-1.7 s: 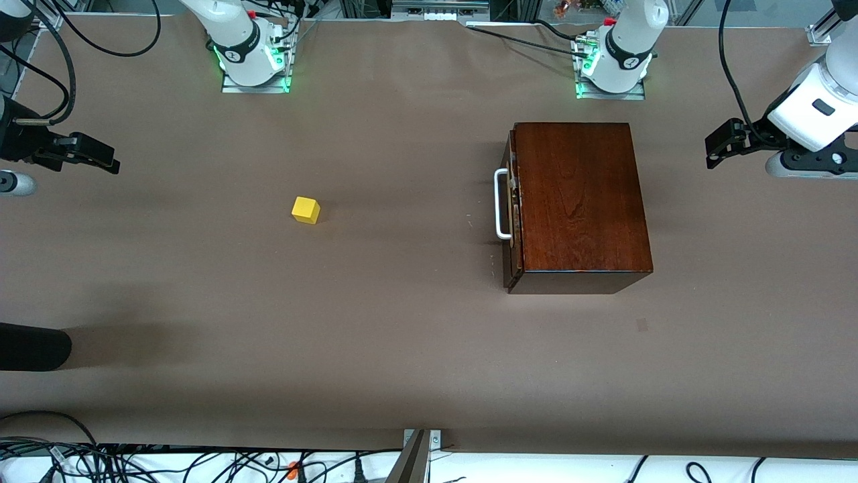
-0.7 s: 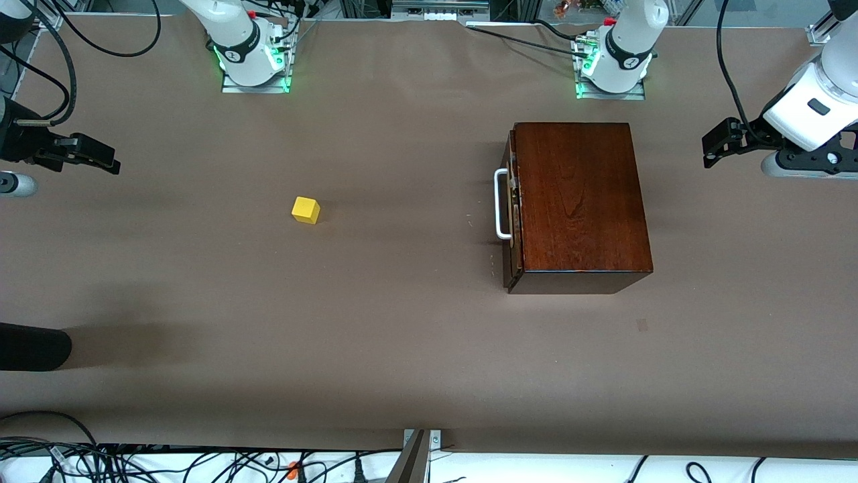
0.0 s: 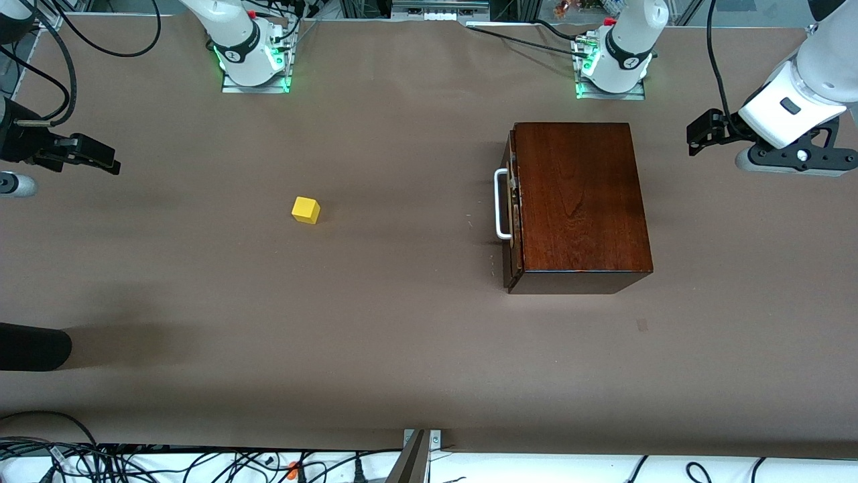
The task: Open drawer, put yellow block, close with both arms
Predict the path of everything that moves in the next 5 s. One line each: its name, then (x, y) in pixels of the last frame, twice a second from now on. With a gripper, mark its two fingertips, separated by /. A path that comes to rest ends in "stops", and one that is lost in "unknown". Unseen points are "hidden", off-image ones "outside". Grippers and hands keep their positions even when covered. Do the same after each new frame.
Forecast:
wooden drawer with white handle: (566, 205) (566, 205) (566, 205) (566, 205) (566, 205) (566, 205) (565, 205) (563, 205) (561, 205) (551, 205) (541, 205)
robot's left gripper: (693, 150)/(749, 154) (647, 166)/(698, 174) (524, 202)/(568, 214) (464, 201)/(503, 210) (464, 202)/(503, 209) (465, 203)/(503, 208) (463, 204)/(500, 209) (461, 205)/(498, 209) (456, 206)/(494, 210) (451, 206)/(488, 210) (437, 204)/(474, 208)

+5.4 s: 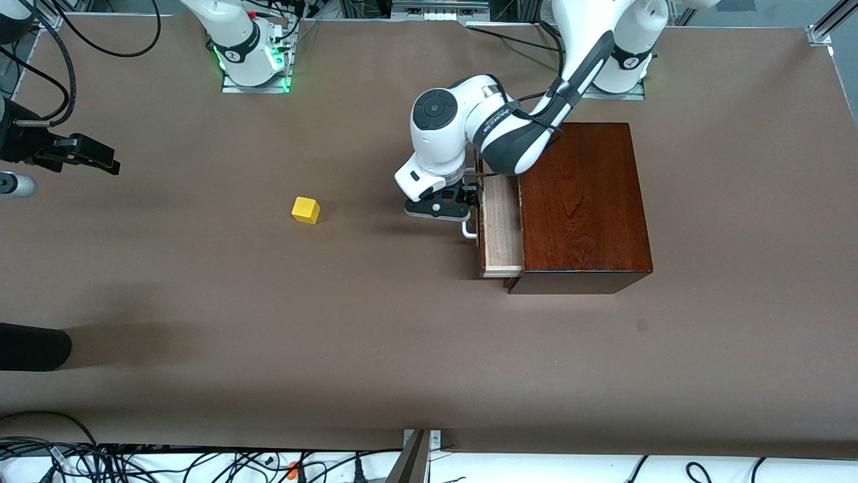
robot's left gripper: (427, 205)/(465, 209) (423, 206)/(460, 210) (421, 205)/(458, 209) (418, 204)/(456, 208) (425, 196)/(461, 199) (427, 188)/(467, 190) (492, 180)/(540, 178) (585, 186)/(638, 192) (662, 191)/(716, 194) (697, 193)/(751, 192) (695, 176)/(750, 179)
robot's right gripper: (63, 167)/(116, 169) (63, 167)/(116, 169) (63, 167)/(116, 169) (63, 167)/(115, 169) (62, 167)/(115, 169) (61, 167)/(114, 170) (90, 159)/(142, 159) (193, 154)/(241, 161) (257, 190)/(296, 199) (274, 202)/(307, 213) (287, 210)/(318, 221)

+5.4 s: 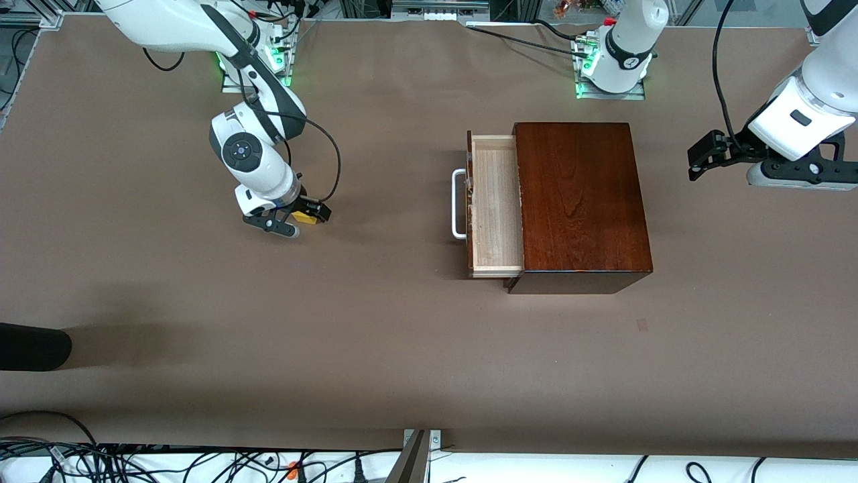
yellow block: (306, 212) (300, 215) (285, 194) (359, 156) (428, 135) (479, 167) (491, 191) (493, 203) stops
robot's left gripper: (693, 176)/(748, 179) (691, 173)/(746, 177) (687, 172)/(741, 176) (687, 171)/(741, 176) (686, 170)/(741, 174) (687, 169)/(741, 173) (687, 168)/(741, 172) (686, 168)/(741, 172) (686, 167)/(741, 171) (686, 166)/(741, 171) (665, 143)/(717, 151)
robot's right gripper: (291, 210)/(322, 219) (290, 218)/(308, 224) (269, 192)/(293, 200) (319, 151)/(341, 165) (416, 127)/(428, 150) (471, 163)/(474, 186) (481, 185)/(482, 207) (486, 194)/(486, 216) (488, 194)/(488, 217) (481, 176)/(481, 215) (379, 148)/(401, 189)

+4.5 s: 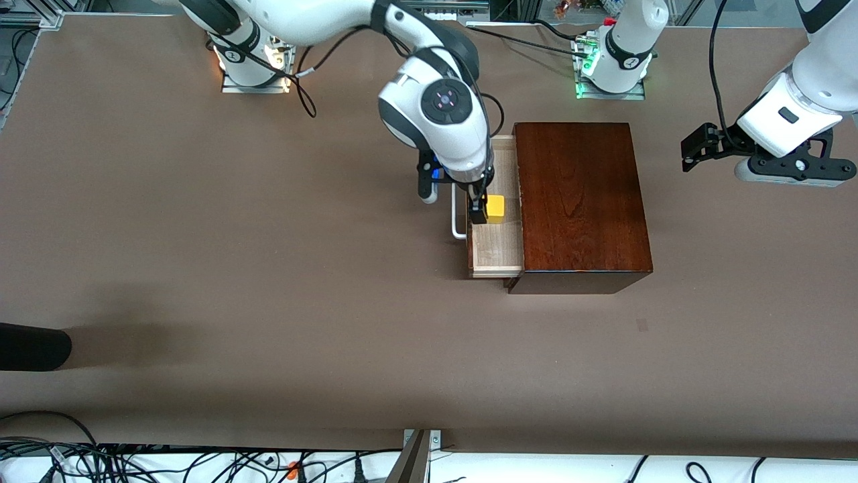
yellow block: (492, 208) (492, 208) (492, 208) (492, 208) (492, 208) (492, 208) (492, 208) (511, 208) hidden hidden hidden
wooden drawer with white handle: (523, 205) (523, 205) (523, 205) (523, 205) (523, 205) (523, 205) (523, 205) (542, 205) (557, 205) (564, 205) (567, 205)
robot's left gripper: (686, 167)/(741, 171) (672, 147)/(725, 154) (579, 114)/(622, 137) (498, 143)/(521, 182) (445, 172)/(447, 210) (437, 182)/(430, 217) (443, 184)/(436, 218) (464, 183)/(459, 218) (486, 188)/(483, 225) (493, 187)/(491, 224) (495, 187)/(495, 224)
robot's right gripper: (483, 178)/(483, 216) (394, 149)/(412, 190) (243, 164)/(288, 189) (111, 172)/(165, 176) (61, 179)/(115, 178) stops

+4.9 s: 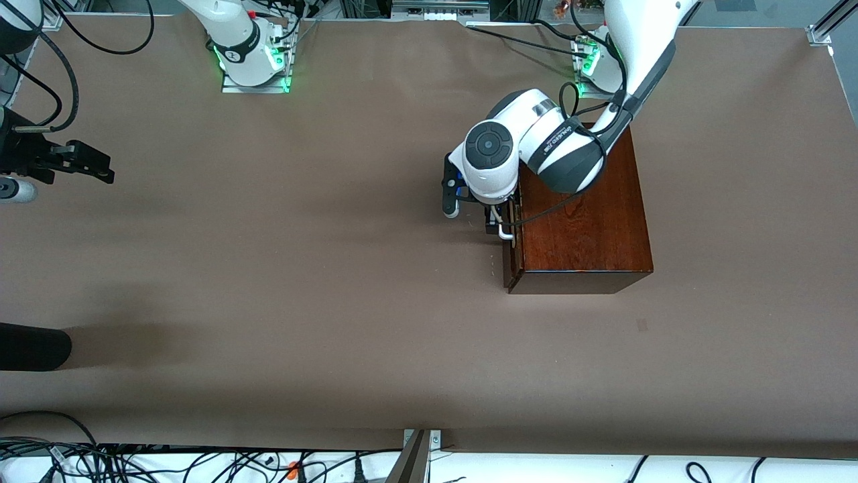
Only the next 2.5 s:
robot's left gripper: (495, 187)/(494, 224) (501, 167)/(515, 206) (599, 170)/(633, 207) (672, 172)/(723, 200) (714, 177)/(771, 186) (714, 172)/(770, 178)

